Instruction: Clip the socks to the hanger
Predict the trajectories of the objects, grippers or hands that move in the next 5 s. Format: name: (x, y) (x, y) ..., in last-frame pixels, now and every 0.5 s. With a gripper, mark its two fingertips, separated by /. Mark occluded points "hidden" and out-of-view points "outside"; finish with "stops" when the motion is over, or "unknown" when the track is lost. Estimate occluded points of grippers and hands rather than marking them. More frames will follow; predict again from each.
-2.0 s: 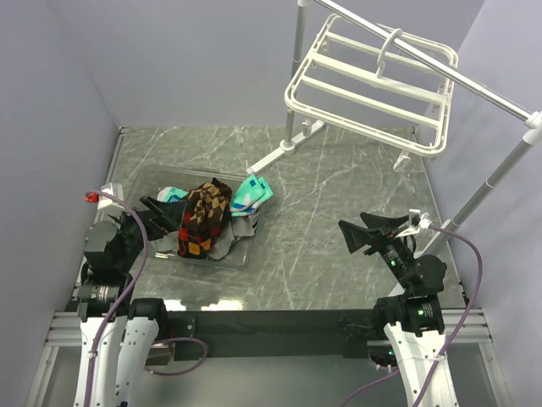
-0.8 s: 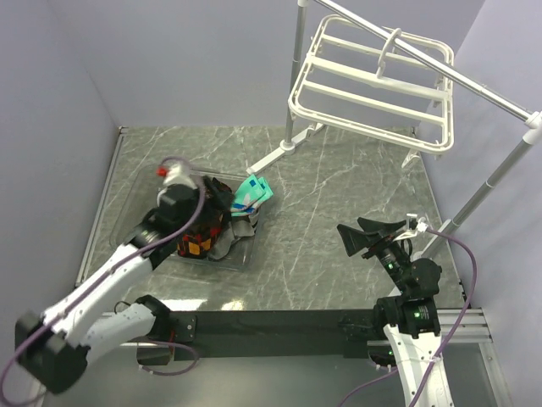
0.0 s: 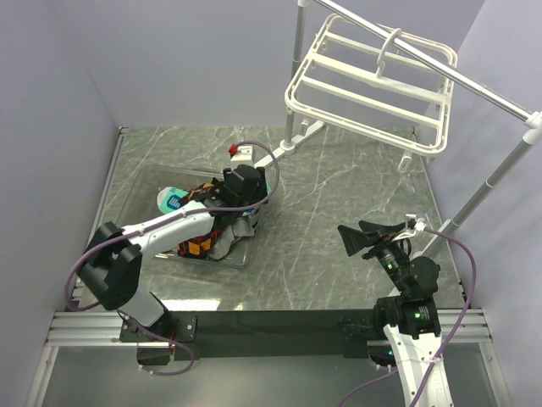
teal patterned sock: (246, 202) (246, 202) (246, 202) (235, 192) (233, 197) (237, 209) (239, 209) (243, 213) (254, 214) stops
robot's left gripper: (245, 189)/(264, 189) (246, 188)/(264, 187) (255, 186)/(256, 186) (235, 179)/(235, 179) (233, 186)/(233, 186) (230, 205)/(230, 205) (233, 205)/(233, 205) (223, 214)/(240, 209) (234, 192)/(253, 194) (266, 141)/(285, 157) (294, 131)/(310, 151)
robot's right gripper: (341, 225)/(360, 222) (340, 226)/(359, 222) (340, 226)/(359, 223) (332, 223)/(349, 218) (307, 234)/(324, 220) (294, 236)/(315, 224) (280, 208)/(306, 197) (278, 210)/(307, 203) (306, 209)/(338, 203) (325, 194)/(358, 189) (335, 191)/(367, 187)

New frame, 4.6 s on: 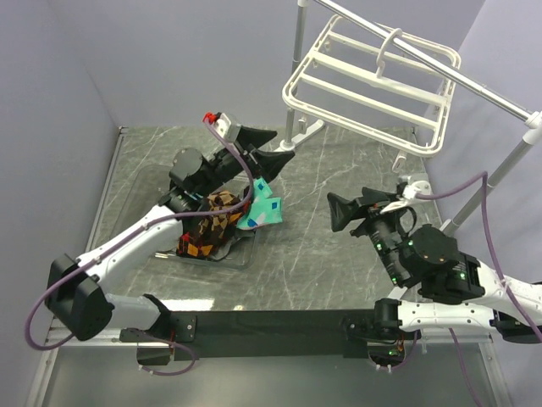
robot's left gripper: (276, 133)/(293, 151) (298, 128)/(315, 147) (301, 117)/(316, 129) (307, 122)/(311, 126) (306, 131)/(309, 134) (303, 135)/(306, 138) (303, 140)/(307, 143) (303, 140)/(306, 144) (301, 139)/(305, 143) (295, 136)/(304, 146) (246, 165)/(265, 174)
robot's right gripper: (330, 192)/(363, 188) (335, 191)/(367, 187) (337, 191)/(369, 187) (331, 188)/(363, 183) (294, 173)/(330, 166) (293, 129)/(327, 126) (280, 132)/(312, 129) (280, 132)/(310, 130) (284, 131)/(307, 131) (295, 124)/(297, 124) (297, 123)/(299, 123)

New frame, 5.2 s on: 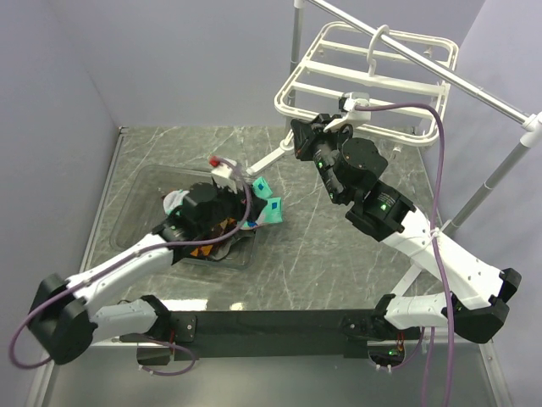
teal patterned sock: (257, 215) (257, 215) (257, 215) (255, 213) (253, 209) (262, 200) (267, 195) (271, 194) (274, 192) (277, 192) (283, 192)
brown argyle sock: (213, 223) (213, 223) (213, 223) (213, 223) (216, 224) (222, 230) stops
robot's left gripper: (247, 193)/(266, 200) (257, 211)/(280, 224) (258, 218)/(280, 231) (273, 213)/(273, 213) (269, 196)/(269, 196) (279, 177)/(279, 177) (283, 172)/(283, 172) (286, 166)/(286, 166) (289, 162)/(289, 162) (293, 164)/(293, 164) (298, 164)/(305, 171)
robot's right gripper: (296, 122)/(298, 122) (297, 123)/(299, 123) (297, 123)/(299, 123) (299, 123)/(301, 123) (297, 123)/(299, 123) (297, 124)/(299, 124) (297, 125)/(299, 125) (298, 126)/(300, 126) (298, 126)/(299, 126) (280, 135)/(306, 134) (297, 134)/(314, 134)

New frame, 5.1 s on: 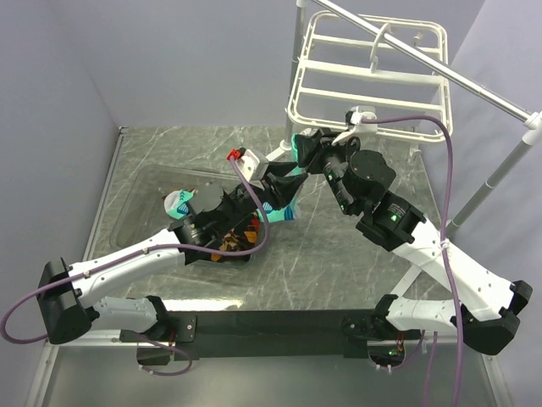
teal patterned sock: (284, 192) (285, 191) (287, 190) (290, 189) (291, 189) (293, 189) (293, 190) (295, 192) (307, 197) (344, 206) (330, 200)
robot's left gripper: (296, 163)/(307, 173) (266, 137)/(281, 149) (275, 114)/(285, 127) (293, 116)/(297, 130) (303, 119)/(305, 128) (307, 117)/(310, 128) (308, 125)/(309, 130) (304, 135)/(306, 139) (314, 141)/(317, 144) (327, 149)/(330, 152) (336, 151)/(339, 155)
robot's right gripper: (299, 136)/(314, 136) (319, 135)/(331, 136) (333, 132)/(345, 133) (347, 132)/(359, 134) (348, 133)/(359, 134) (349, 133)/(359, 134) (349, 133)/(359, 134) (337, 143)/(352, 142) (323, 158)/(338, 152) (317, 160)/(333, 154) (324, 169)/(339, 165)

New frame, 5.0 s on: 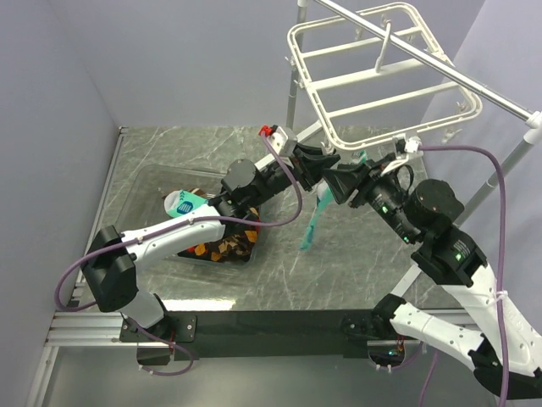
white clip hanger: (379, 75) (374, 74) (373, 76) (380, 78) (386, 78) (390, 76) (385, 75) (382, 73) (363, 70) (367, 70) (368, 69)
teal patterned sock: (327, 199) (347, 208) (369, 207) (369, 203) (360, 203) (348, 205) (352, 206) (341, 203) (353, 207) (341, 203) (348, 205)
robot's left gripper: (336, 151)/(339, 155) (345, 160)/(348, 164) (346, 161)/(349, 165) (347, 161)/(350, 165) (344, 161)/(348, 164) (321, 169)/(338, 186) (320, 161)/(336, 175) (335, 157)/(338, 160) stops
robot's right gripper: (324, 170)/(340, 166) (330, 168)/(346, 165) (329, 162)/(346, 160) (330, 154)/(345, 154) (330, 149)/(339, 149) (332, 145)/(340, 145) (330, 144)/(338, 144) (331, 143)/(338, 144) (327, 149)/(338, 150) stops

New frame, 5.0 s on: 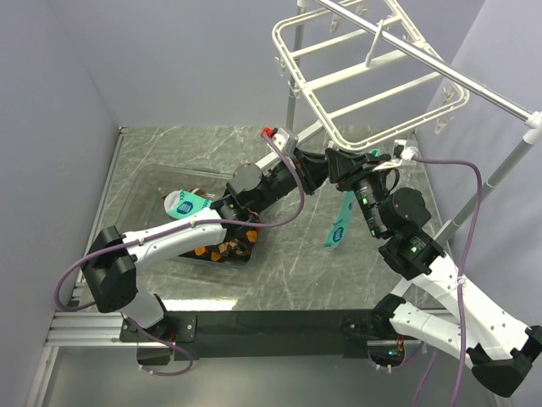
teal patterned sock: (217, 203) (217, 203) (217, 203) (217, 203) (217, 203) (217, 203) (217, 203) (217, 203) (217, 203) (217, 203) (242, 192)
robot's left gripper: (335, 158)/(338, 160) (335, 158)/(338, 161) (334, 158)/(337, 161) (333, 158)/(336, 160) (316, 160)/(331, 172) (233, 162)/(251, 160) (229, 189)/(247, 189) (260, 188)/(278, 194) (266, 189)/(279, 193) (269, 188)/(269, 188) (271, 173)/(271, 173)

